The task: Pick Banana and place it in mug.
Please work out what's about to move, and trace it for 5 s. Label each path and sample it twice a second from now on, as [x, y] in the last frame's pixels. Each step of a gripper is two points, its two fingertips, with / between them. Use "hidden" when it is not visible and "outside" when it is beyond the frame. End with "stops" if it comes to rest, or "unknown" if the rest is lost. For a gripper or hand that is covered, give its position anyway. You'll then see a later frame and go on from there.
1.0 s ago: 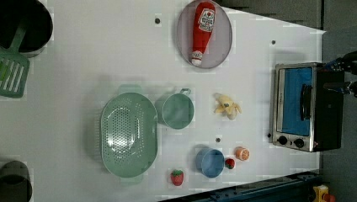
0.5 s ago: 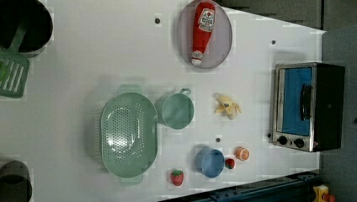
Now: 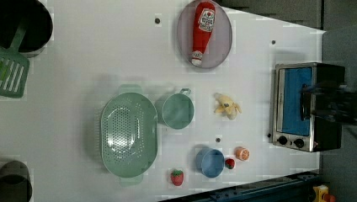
yellow peeled toy banana: [227, 106] [227, 106] [227, 106] [226, 108] [257, 103] [297, 96] [307, 98] [200, 127] [193, 124] [181, 116] [175, 109]
black robot gripper: [303, 90]/[310, 113] [242, 107]/[259, 118] [227, 100]/[244, 108] [218, 104]/[231, 109] [247, 100]/[257, 104] [286, 92]/[294, 96] [296, 95]/[304, 99] [192, 123]/[201, 126] [185, 119]/[194, 123] [187, 109]/[204, 124] [238, 97]/[255, 120]

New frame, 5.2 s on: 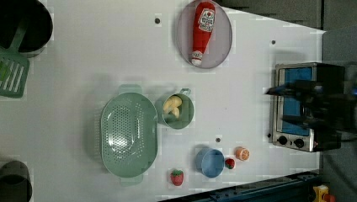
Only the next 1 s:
black robot gripper: [266, 92]/[282, 118] [311, 96]/[324, 124] [329, 105]/[346, 131]

